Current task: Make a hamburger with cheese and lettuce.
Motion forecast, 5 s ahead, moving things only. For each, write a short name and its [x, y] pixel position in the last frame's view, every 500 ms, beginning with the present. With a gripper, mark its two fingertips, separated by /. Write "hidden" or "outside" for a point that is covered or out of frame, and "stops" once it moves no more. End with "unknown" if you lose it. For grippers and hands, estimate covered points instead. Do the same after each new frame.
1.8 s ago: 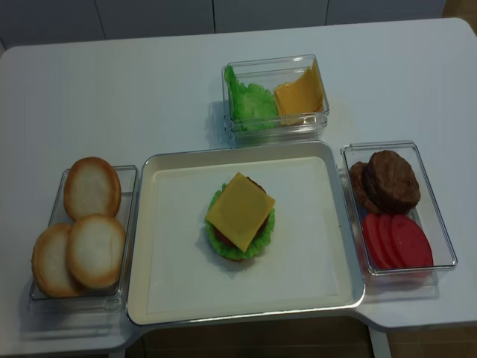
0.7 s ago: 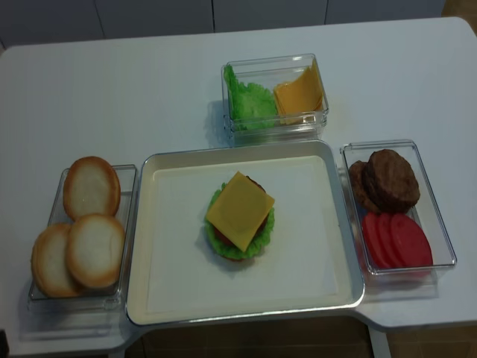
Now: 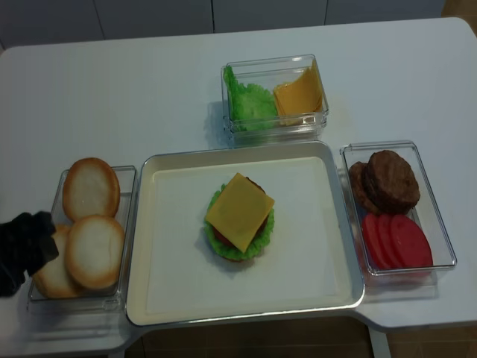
sesame top bun: [60, 260] [60, 260] [60, 260] [60, 260] [60, 260] [61, 260] [55, 255] [36, 237] [31, 206] [87, 192] [161, 174]
black robot gripper: [56, 249]/[36, 270] [51, 239]/[31, 255] [53, 244]/[37, 261] [55, 250]/[41, 266] [54, 254]/[45, 267] [51, 256]/[48, 263] [45, 250]/[42, 258] [23, 232]/[20, 239] [18, 202]/[15, 209] [75, 191]/[72, 198] [154, 176]/[151, 183]

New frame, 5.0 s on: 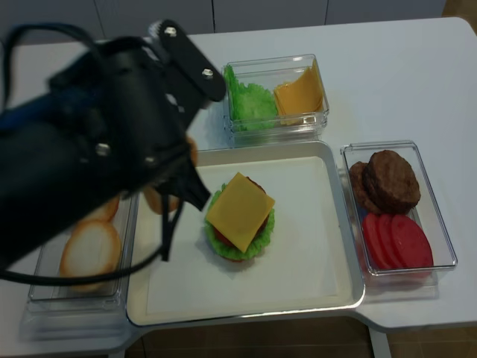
sesame top bun: [167, 173] hidden hidden hidden [236, 190] [236, 190] [236, 190] [237, 191] [238, 194] [240, 199] [241, 202]
black robot gripper: [161, 175]/[158, 181] [195, 178]/[192, 183] [230, 181]/[225, 186] [232, 186]/[227, 191] [234, 192]/[229, 197] [234, 192]/[229, 197] [234, 192]/[229, 197] [235, 194]/[229, 197] [237, 198]/[230, 200] [240, 204]/[231, 203] [241, 208]/[231, 205]

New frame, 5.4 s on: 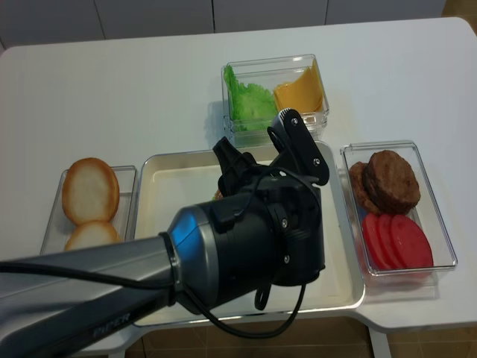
sesame top bun: [241, 204] [241, 204] hidden hidden hidden hidden hidden hidden hidden [233, 198] [233, 198]
black robot gripper: [241, 211]/[231, 206] [241, 212]/[231, 206] [238, 210]/[229, 202] [237, 210]/[225, 198] [243, 214]/[217, 190] [239, 207]/[210, 183] [241, 194]/[212, 169] [200, 169]/[167, 149] [159, 143]/[122, 129] [127, 123]/[86, 113] outside

